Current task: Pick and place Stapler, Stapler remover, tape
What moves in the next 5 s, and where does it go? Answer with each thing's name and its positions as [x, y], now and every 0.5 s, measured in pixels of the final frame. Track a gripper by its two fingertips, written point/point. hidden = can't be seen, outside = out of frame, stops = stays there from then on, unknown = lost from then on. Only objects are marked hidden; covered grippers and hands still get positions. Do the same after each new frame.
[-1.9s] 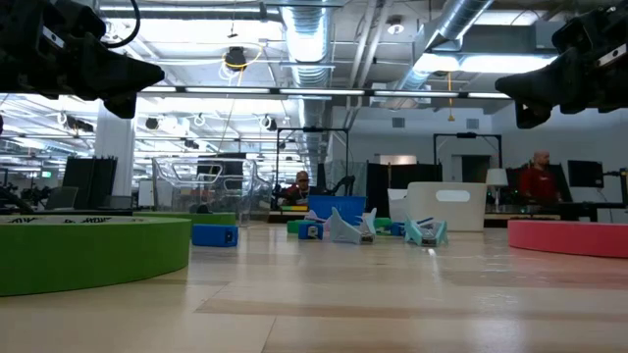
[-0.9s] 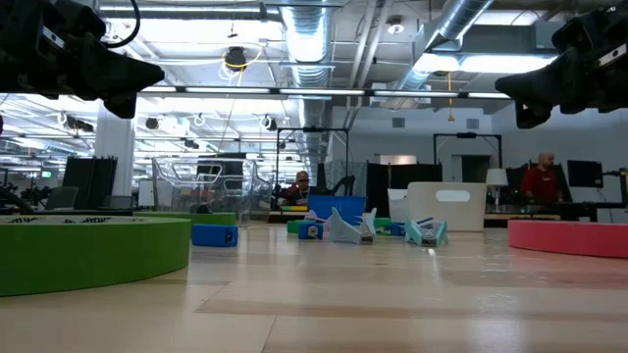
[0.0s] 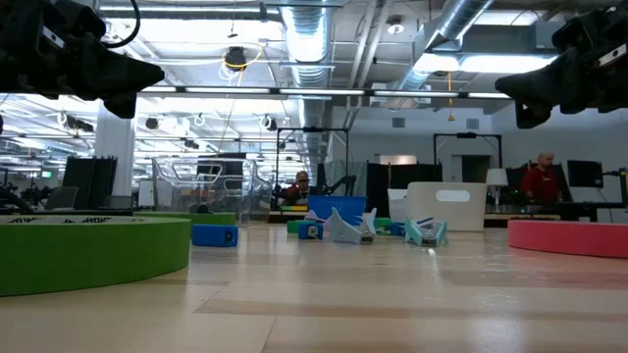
robot's right gripper: [496, 85]/[496, 85] [496, 85]/[496, 85] [496, 85]/[496, 85] [496, 84]/[496, 84] [496, 71]/[496, 71] [495, 50]/[495, 50] [504, 7]/[504, 7] outside outside outside outside

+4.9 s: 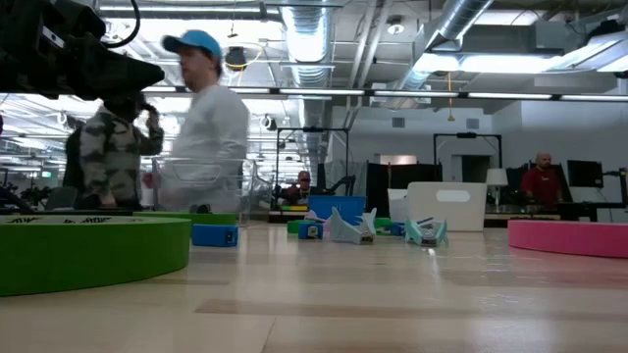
pink tape roll: [591, 238] [591, 238] [591, 238] [591, 238] [591, 238] [591, 238] [591, 238] [592, 237] [594, 233] [583, 218] [517, 157]
robot's right gripper: outside outside [457, 28]/[457, 28] [497, 88]/[493, 92] [529, 130]/[499, 142] [549, 182]/[507, 190] [560, 223]/[518, 225] [553, 233]/[522, 233] [543, 232]/[530, 232] [550, 221]/[539, 221] [496, 176]/[488, 177]

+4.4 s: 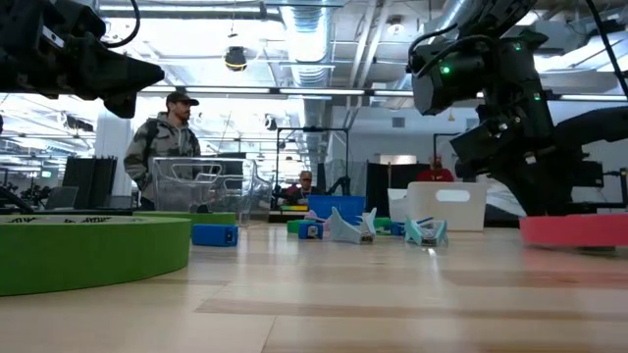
pink tape roll: [597, 230] [531, 169] [465, 107] [419, 54] [378, 10] [371, 0] [361, 2] hidden hidden hidden [325, 2]
robot's left gripper: [163, 74]/[160, 71] [163, 74]/[160, 71] [163, 74]/[160, 71] [163, 71]/[160, 68] [157, 21]/[154, 16] [188, 9]/outside outside outside outside outside outside
robot's right gripper: [555, 226]/[544, 226] [510, 188]/[501, 189] [444, 112]/[441, 113] [412, 64]/[411, 66] [376, 18]/[376, 22] [366, 4]/[367, 9] outside outside outside outside outside

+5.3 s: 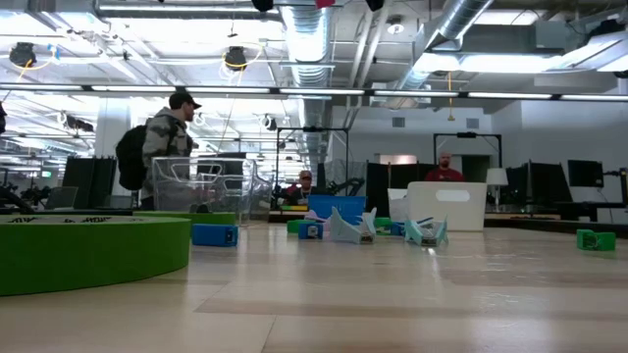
pink tape roll: [325, 2] [325, 2] [316, 15] [306, 28] [286, 53] [249, 100] [228, 131] [228, 156] [237, 178] [253, 193] [254, 194]
robot's left gripper: outside outside outside outside [294, 39]/[295, 32] [261, 85]/[263, 80] [243, 129]/[247, 126] [241, 153]/[246, 152] [237, 154]/[250, 150] [238, 134]/[251, 128] [261, 106]/[270, 92]

